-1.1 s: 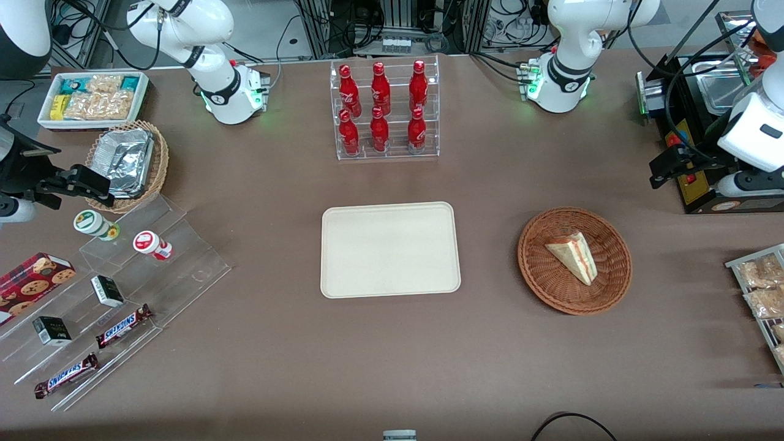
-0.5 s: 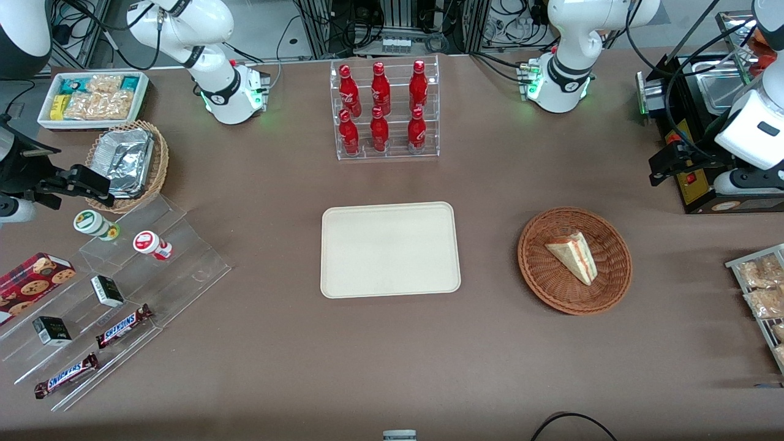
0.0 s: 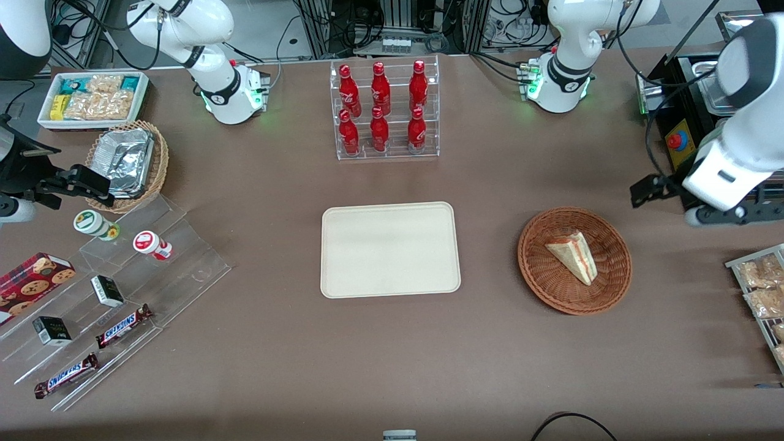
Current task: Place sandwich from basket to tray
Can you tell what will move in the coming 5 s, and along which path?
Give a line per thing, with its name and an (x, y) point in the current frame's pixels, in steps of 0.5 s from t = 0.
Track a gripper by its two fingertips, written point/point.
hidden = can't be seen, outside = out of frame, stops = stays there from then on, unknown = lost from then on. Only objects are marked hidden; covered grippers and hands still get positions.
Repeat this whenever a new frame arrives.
triangular sandwich: (575, 256) (575, 256) (575, 256) (575, 256) (576, 256) (578, 256) (580, 256) (554, 258) (486, 259) (428, 254) (405, 248)
gripper: (635, 204)/(682, 200) (611, 236)/(647, 224) (579, 243)/(609, 226) (567, 246)/(596, 230) (562, 253)/(589, 236) (563, 253)/(580, 242) (575, 246)/(584, 241) (553, 245)/(560, 242) (474, 242)/(482, 241) (419, 234)/(426, 234) (399, 230)/(406, 230)

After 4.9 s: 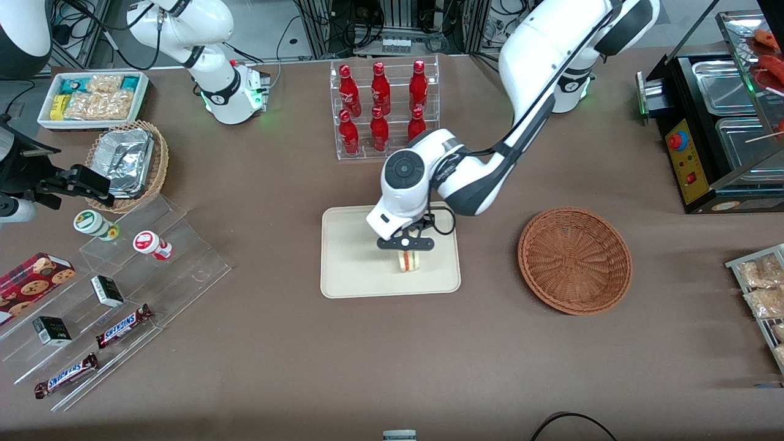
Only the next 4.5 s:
triangular sandwich: (408, 249) (396, 244) stops
gripper: (403, 231)/(410, 231) (392, 229)/(398, 229) (389, 230)/(400, 231) (375, 232)/(407, 233) (420, 233)/(460, 227) (502, 230)/(548, 222) (554, 217)/(603, 212) (615, 200)/(668, 199) (648, 181)/(701, 182) (660, 177)/(713, 177)

